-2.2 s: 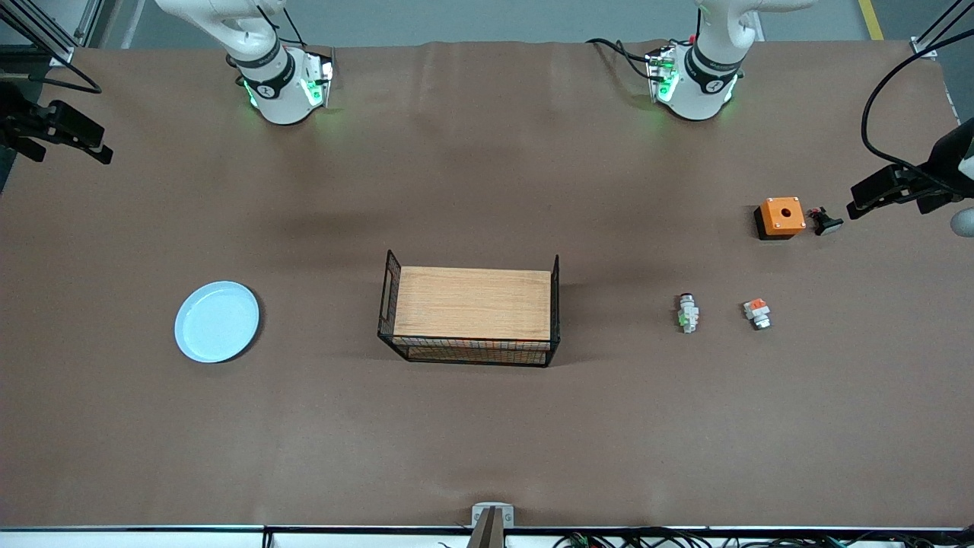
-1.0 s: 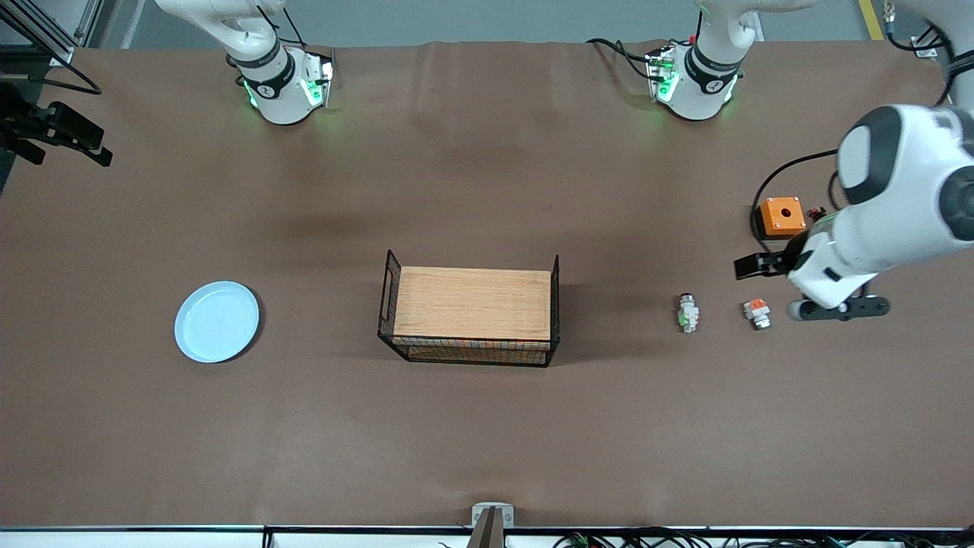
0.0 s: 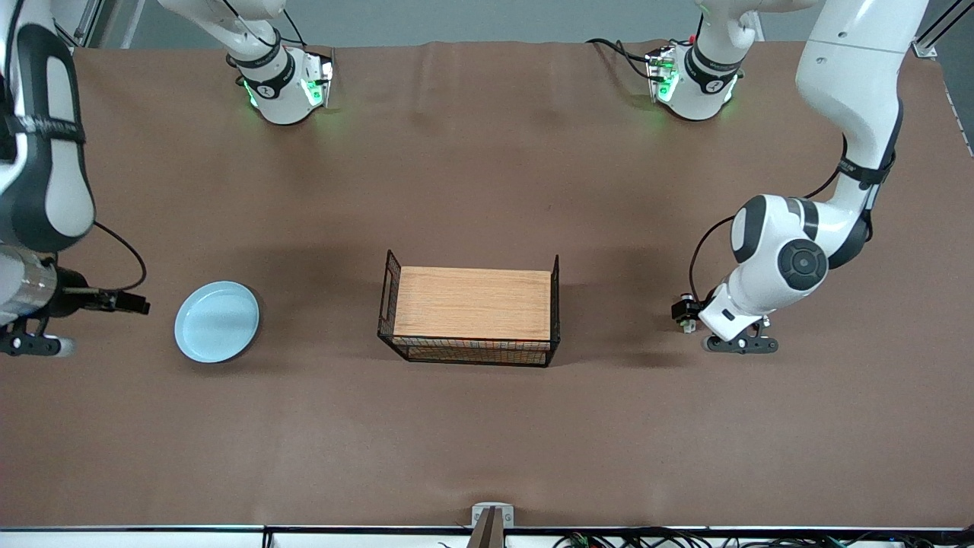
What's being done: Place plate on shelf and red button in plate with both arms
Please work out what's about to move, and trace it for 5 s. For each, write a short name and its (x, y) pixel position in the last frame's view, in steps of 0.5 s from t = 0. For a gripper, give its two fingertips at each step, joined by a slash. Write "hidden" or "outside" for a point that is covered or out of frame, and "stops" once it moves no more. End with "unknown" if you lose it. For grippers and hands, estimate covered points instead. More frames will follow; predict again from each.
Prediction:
light blue plate: (218, 321) (218, 321) (218, 321) (217, 321) (215, 323) (199, 310) (180, 295) (203, 273) (289, 247) (372, 247) (433, 264)
red button with white-green body: (688, 312) (688, 312) (688, 312) (688, 312) (688, 312) (702, 310) (720, 307) (742, 301) (772, 275) (760, 250) (721, 237)
robot's left gripper: (679, 319)/(720, 320) (669, 319)/(708, 321) (670, 321)/(699, 322) (677, 322)/(691, 322) (677, 322)/(691, 323) (686, 325)/(701, 325) (706, 318)/(721, 318) (726, 314)/(743, 314) (760, 286)/(778, 285) (771, 262)/(788, 257) (720, 264)/(731, 249)
robot's right gripper: (95, 304)/(143, 308) (132, 329)/(174, 330) (145, 329)/(183, 328) (152, 328)/(188, 326) (164, 327)/(182, 326) (172, 325)/(174, 325) (142, 297)/(143, 297) (148, 241)/(149, 243) (263, 200)/(264, 202) (365, 182)/(365, 185) (431, 212)/(431, 214)

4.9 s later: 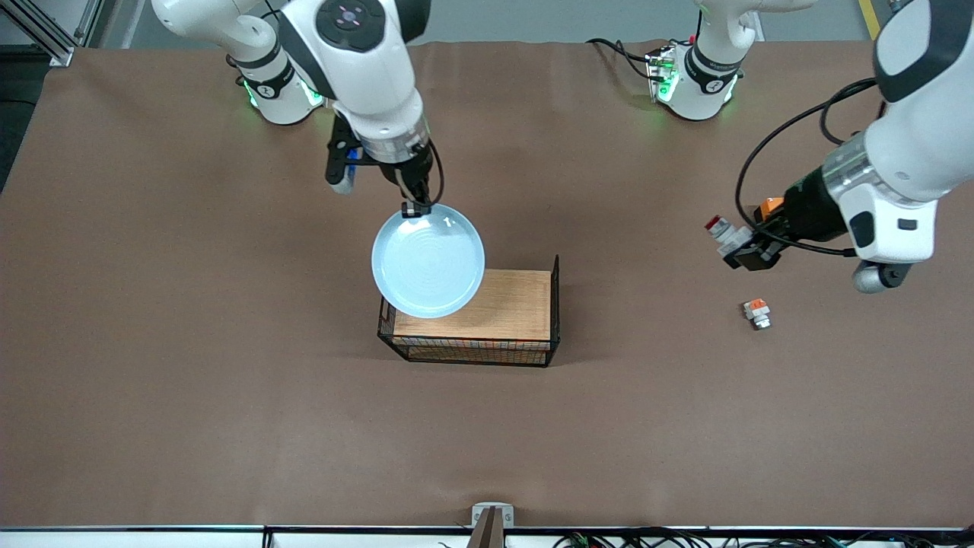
light blue plate: (428, 262) (455, 278) (469, 288) (473, 293) stops
red button with white-green body: (729, 236) (690, 243) (683, 245) (676, 248) (670, 250) (639, 250) (587, 251) (524, 262) (493, 276) (478, 289) (472, 299)
robot's left gripper: (731, 263)/(742, 249) (691, 269)/(700, 253) (686, 269)/(695, 253) (678, 273)/(686, 257) (672, 273)/(680, 257) (657, 268)/(665, 252) (598, 271)/(603, 254) (537, 278)/(538, 260) (503, 288)/(503, 271) (483, 303)/(484, 288) (481, 311)/(482, 297)
robot's right gripper: (425, 208)/(424, 210) (457, 229)/(457, 230) (472, 242)/(472, 244) (475, 249)/(475, 251) (475, 245)/(473, 264) (473, 239)/(469, 282) (384, 230)/(405, 277) (191, 225)/(241, 254) (77, 222)/(135, 233) (23, 232)/(87, 237) (16, 233)/(81, 237)

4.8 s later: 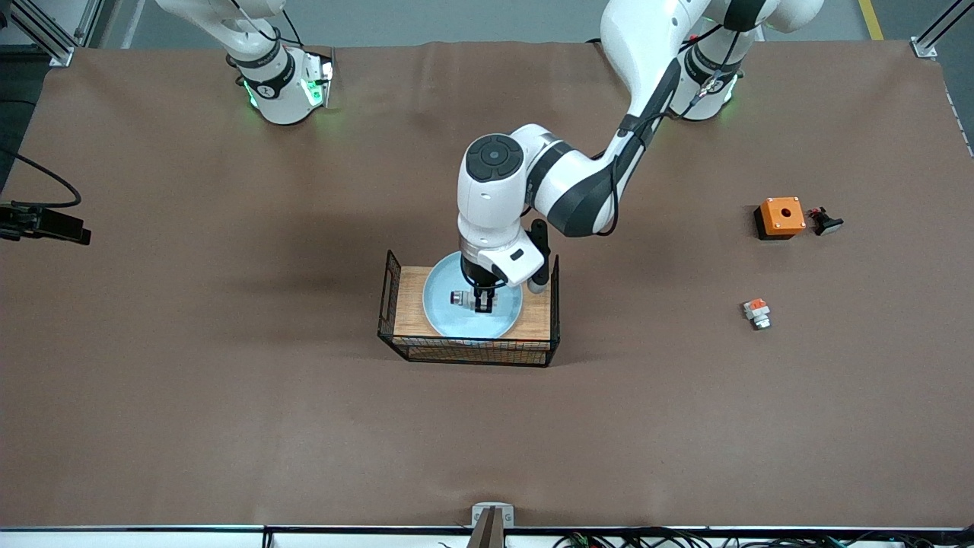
robot's left gripper: (481, 311)/(482, 296) (482, 312)/(483, 297) (481, 322)/(482, 289) (502, 333)/(501, 288) (579, 310)/(588, 260) (695, 281)/(727, 238) (775, 235)/(829, 226) (822, 235)/(878, 231) (831, 243)/(889, 240) (839, 248)/(898, 244) (841, 245)/(901, 242)
robot's right gripper: (21, 234)/(86, 238) (20, 224)/(85, 228) (3, 196)/(71, 200) (12, 166)/(79, 169) (17, 165)/(83, 166) (25, 163)/(90, 163) stops

